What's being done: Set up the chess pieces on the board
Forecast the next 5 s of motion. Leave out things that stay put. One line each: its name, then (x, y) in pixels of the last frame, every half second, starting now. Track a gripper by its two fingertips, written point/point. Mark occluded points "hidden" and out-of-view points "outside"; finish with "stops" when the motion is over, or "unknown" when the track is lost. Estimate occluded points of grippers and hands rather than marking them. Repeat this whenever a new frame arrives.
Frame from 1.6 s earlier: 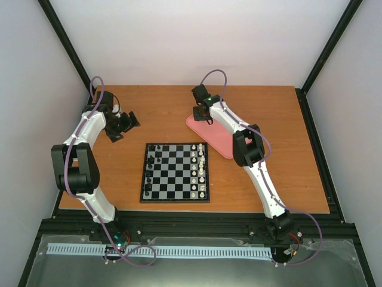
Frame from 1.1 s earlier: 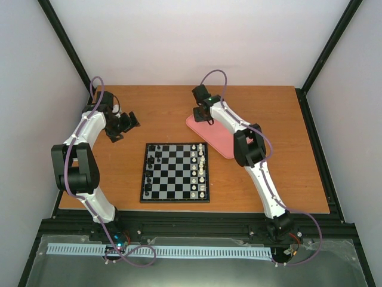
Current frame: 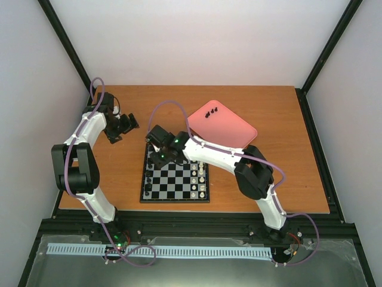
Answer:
robot's right gripper: (158, 159)/(158, 159) (156, 165)/(156, 165) (156, 166)/(156, 166) (156, 165)/(156, 165) (155, 165)/(157, 164) (154, 165)/(157, 162) (152, 152)/(162, 145) (188, 107)/(206, 104) (202, 113)/(210, 113) stops

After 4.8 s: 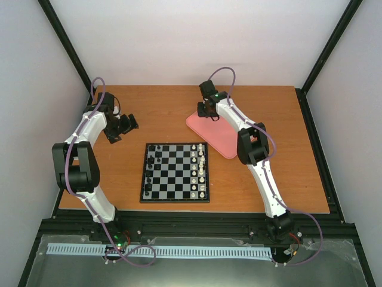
robot's right gripper: (201, 114)/(208, 114) (204, 113)/(207, 113) (205, 114)/(207, 114) (206, 114)/(206, 114) (201, 107)/(201, 107) (164, 152)/(164, 152) (158, 163)/(158, 163) (154, 169)/(154, 169) stops

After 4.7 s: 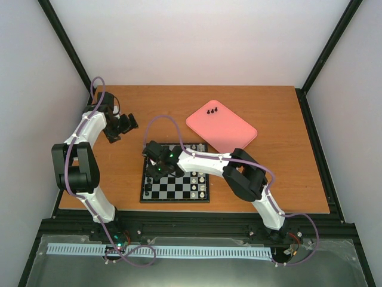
robot's right gripper: (155, 171)/(155, 171) (155, 171)/(155, 170) (154, 174)/(159, 170) (151, 152)/(168, 141) (194, 110)/(208, 108) (202, 108)/(211, 107) (203, 109)/(211, 109) (204, 108)/(209, 108) (206, 111)/(210, 111) (208, 110)/(209, 110) (210, 112)/(210, 112)

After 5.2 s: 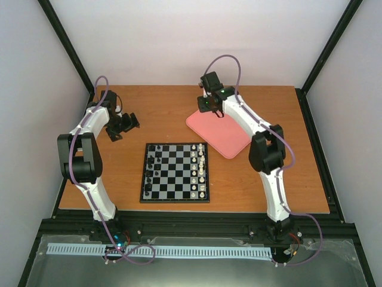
robot's right gripper: (205, 106)/(205, 106) (172, 153)/(172, 153) (158, 172)/(158, 172) (152, 176)/(152, 176) (152, 178)/(152, 178) (152, 177)/(152, 177) (153, 178)/(153, 178) (152, 179)/(154, 177) (154, 177)/(157, 174) (159, 155)/(166, 150) (198, 103)/(208, 102)

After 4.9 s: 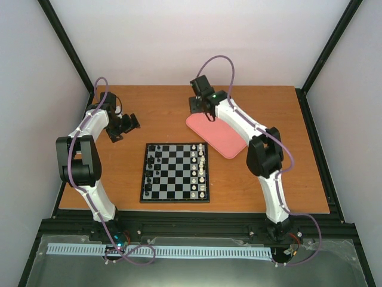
black pawn: hidden hidden hidden hidden hidden hidden (216, 118) (218, 132) stops
robot's right gripper: (192, 106)/(204, 105) (207, 108)/(215, 107) (210, 112)/(217, 112) (210, 109)/(216, 109) (213, 108)/(213, 108) (214, 108)/(214, 108) (215, 115)/(215, 115) (216, 131)/(217, 131) (214, 127)/(221, 126) (216, 123)/(221, 123) (216, 135)/(220, 134)

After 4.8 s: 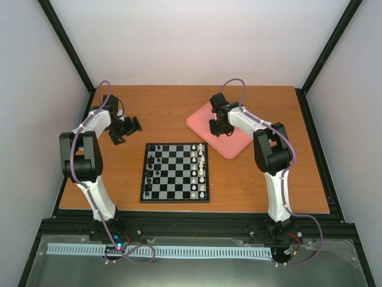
robot's right gripper: (216, 132)/(220, 132) (216, 134)/(219, 133) (216, 133)/(218, 132) (217, 134)/(218, 134) (218, 132)/(218, 132) (201, 117)/(201, 117) (160, 163)/(160, 163) (160, 181)/(160, 181) (156, 185)/(156, 185) stops

